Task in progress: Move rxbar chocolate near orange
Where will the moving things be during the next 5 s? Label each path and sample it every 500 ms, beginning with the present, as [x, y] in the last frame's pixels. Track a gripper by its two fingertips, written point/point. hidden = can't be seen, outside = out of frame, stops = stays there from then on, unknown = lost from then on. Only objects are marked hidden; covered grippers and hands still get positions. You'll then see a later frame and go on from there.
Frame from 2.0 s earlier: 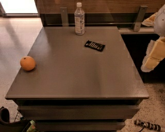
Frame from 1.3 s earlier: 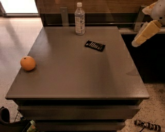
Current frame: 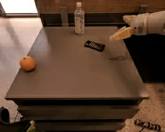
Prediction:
robot gripper: [111, 39]/[124, 18] [110, 40]/[122, 19] [106, 43]/[117, 24] [102, 47]/[112, 28] [98, 49]/[108, 31] [94, 51]/[103, 34] [92, 49]/[99, 37] [90, 48]/[94, 40] [90, 47]/[93, 41] stops

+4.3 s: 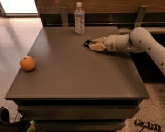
black rxbar chocolate bar: [93, 45] [93, 45] [94, 45] [96, 41] [99, 33] [98, 31] [92, 33] [77, 45] [66, 52] [57, 56] [48, 61]
robot gripper: [90, 47]/[93, 41] [90, 47]/[93, 41] [90, 47]/[93, 41] [93, 43]/[96, 37] [96, 35]/[99, 28] [95, 33]/[98, 24] [89, 36]/[92, 27] [74, 47]/[77, 38] [63, 55]/[65, 45] [54, 60]/[57, 50] [45, 65]/[48, 55]

